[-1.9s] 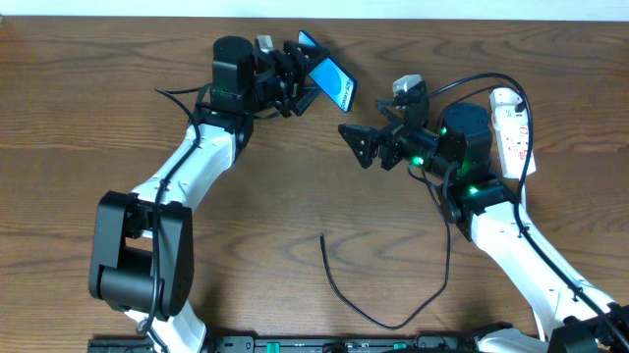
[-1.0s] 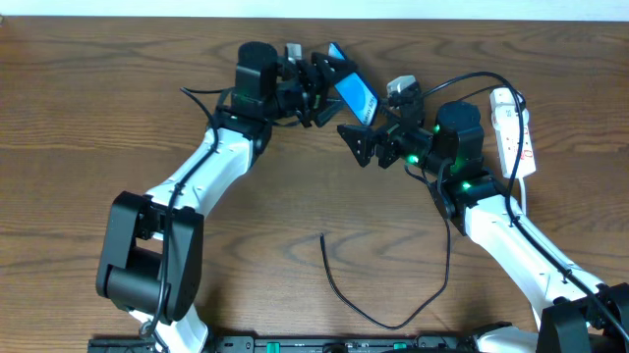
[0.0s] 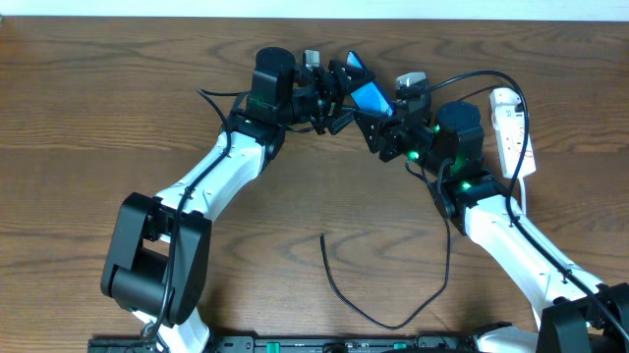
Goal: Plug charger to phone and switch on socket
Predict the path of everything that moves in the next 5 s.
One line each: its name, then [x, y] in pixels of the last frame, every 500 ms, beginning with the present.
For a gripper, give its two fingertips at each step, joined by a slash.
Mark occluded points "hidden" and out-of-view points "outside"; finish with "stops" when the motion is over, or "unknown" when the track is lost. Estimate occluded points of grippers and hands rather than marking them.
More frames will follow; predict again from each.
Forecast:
blue-screen smartphone: [370, 91] [370, 90] [371, 91] [374, 92] [374, 92] [374, 93] [381, 88] [390, 77] [392, 71] [365, 80] [352, 86]
robot's left gripper: [362, 105]/[373, 77] [362, 105]/[372, 76] [362, 104]/[373, 76] [366, 107]/[378, 79] [366, 107]/[377, 79] [365, 109]/[379, 74] [364, 109]/[377, 74] [354, 99]/[363, 62] [343, 91]/[348, 53] [338, 74]/[342, 36] [335, 70]/[340, 34]
robot's right gripper: [355, 113]/[374, 105] [359, 110]/[379, 104] [363, 109]/[379, 105] [368, 107]/[374, 106] [373, 105]/[373, 105] [373, 106]/[373, 106] [380, 101]/[380, 101] [402, 91]/[402, 91] [393, 79]/[393, 79] [368, 87]/[368, 87] [350, 92]/[350, 92]

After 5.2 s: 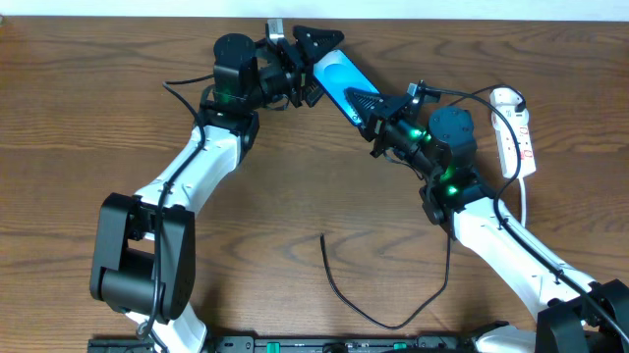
blue-screen smartphone: [348, 87] [347, 87] [348, 87] [348, 85] [339, 81] [303, 78] [229, 79] [216, 86] [208, 94] stops
robot's left gripper: [336, 70]/[342, 36] [340, 65]/[344, 44] [341, 60]/[343, 49] [341, 56]/[341, 54] [341, 56]/[341, 54] [297, 41]/[297, 39] [223, 44]/[223, 43] [203, 57]/[203, 56] stops
robot's right gripper: [346, 93]/[346, 93] [344, 94]/[344, 94] [344, 93]/[344, 93] [345, 92]/[345, 92] [347, 81]/[343, 102] [349, 70]/[340, 110] [334, 84]/[343, 111] [327, 141]/[370, 155] [322, 182]/[369, 186] [304, 236]/[351, 232] [304, 254]/[349, 248]

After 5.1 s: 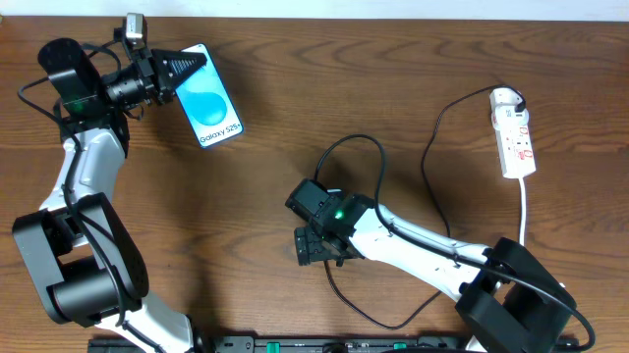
robot's right gripper: [305, 253]/[348, 248] [309, 256]/[348, 253] [312, 259]/[351, 255] [317, 261]/[352, 259] [317, 260]/[349, 257] [324, 258]/[343, 256] [326, 254]/[346, 254] [321, 251]/[344, 251] [323, 250]/[344, 250] stops

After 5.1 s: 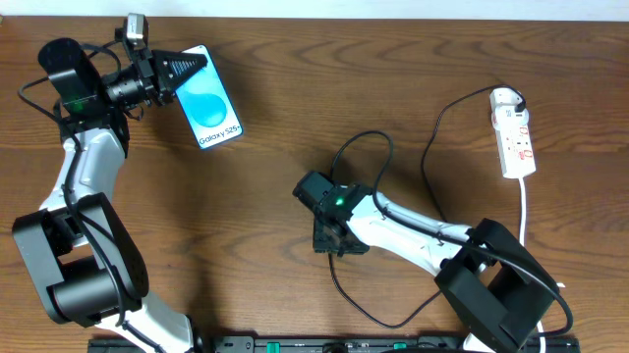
blue-screen smartphone: [205, 98] [205, 98] [205, 98] [205, 98] [205, 98] [205, 98] [204, 91] [204, 85] [204, 79] [206, 76] [212, 79]
black charger cable: [450, 245] [450, 245] [450, 245] [451, 247] [452, 248] [439, 240] [405, 230] [394, 223] [383, 215] [377, 209] [377, 209]
robot's left gripper: [205, 60]/[204, 59] [205, 60]/[204, 59] [205, 60]/[204, 59] [205, 60]/[204, 59] [205, 60]/[204, 59] [205, 60]/[204, 59] [201, 52]/[201, 51] [194, 34]/[194, 34] [192, 30]/[191, 29] [200, 36]/[200, 35] [218, 39]/[218, 38]
robot's right gripper: [324, 245]/[347, 246] [330, 244]/[344, 245] [330, 246]/[347, 247] [334, 248]/[345, 249] [339, 249]/[339, 249] [304, 229]/[304, 229] [245, 208]/[245, 208] [240, 180]/[240, 180] [239, 163]/[239, 163] [237, 157]/[237, 157] [238, 153]/[238, 153]

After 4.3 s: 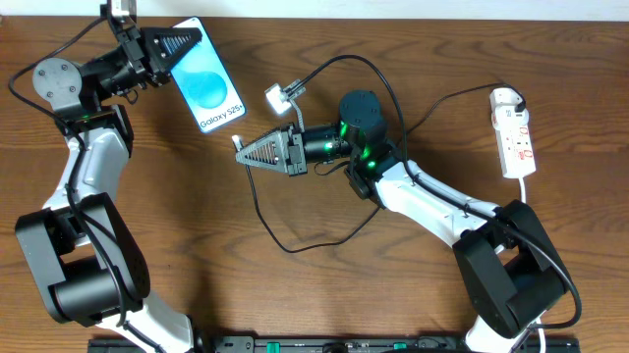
blue-screen smartphone: [203, 76] [210, 78] [216, 80] [218, 82] [218, 82] [218, 82] [218, 82] [218, 82] [218, 82] [219, 85] [220, 89]
robot's left gripper: [198, 33]/[198, 32] [210, 38]/[210, 37] [218, 39]/[218, 38] [218, 39]/[218, 38] [218, 40]/[218, 39] [218, 40]/[218, 39] [219, 40]/[219, 40] [219, 40]/[219, 40] [219, 40]/[219, 39] [219, 39]/[219, 39] [225, 48]/[225, 48]
robot's right gripper: [237, 158]/[237, 158] [237, 155]/[237, 155] [239, 152]/[239, 152] [240, 152]/[240, 152] [239, 151]/[239, 151] [239, 149]/[239, 149] [239, 148]/[239, 148] [239, 148]/[239, 148] [239, 148]/[239, 148] [239, 146]/[239, 146] [243, 129]/[246, 128]

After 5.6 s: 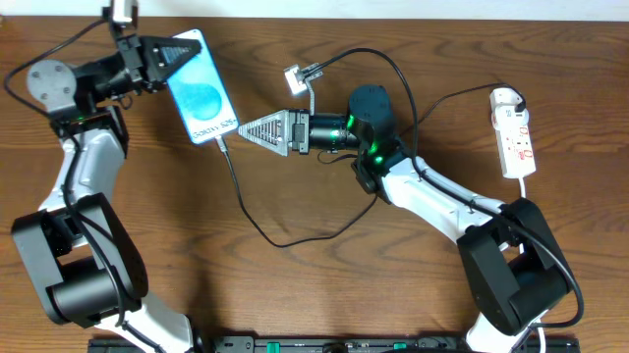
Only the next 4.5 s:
blue-screen smartphone: [200, 87] [190, 87] [192, 93] [201, 108] [211, 128] [214, 160] [209, 180] [208, 186] [211, 189] [213, 191]
black charger cable: [370, 207] [365, 205] [364, 206] [366, 208] [374, 213] [385, 221] [390, 225] [391, 227] stops
robot's left gripper: [200, 45]/[200, 45] [186, 44]/[185, 44] [187, 47]/[187, 47] [199, 71]/[199, 70] [207, 95]/[207, 94] [206, 139]/[207, 138] [196, 164]/[197, 162] [194, 169]/[195, 168] [203, 170]/[204, 169] [202, 171]/[203, 170]
robot's right gripper: [240, 130]/[250, 128] [261, 142]/[285, 147] [306, 140]/[340, 148] [343, 117]/[388, 122] [349, 121]/[394, 126] stops

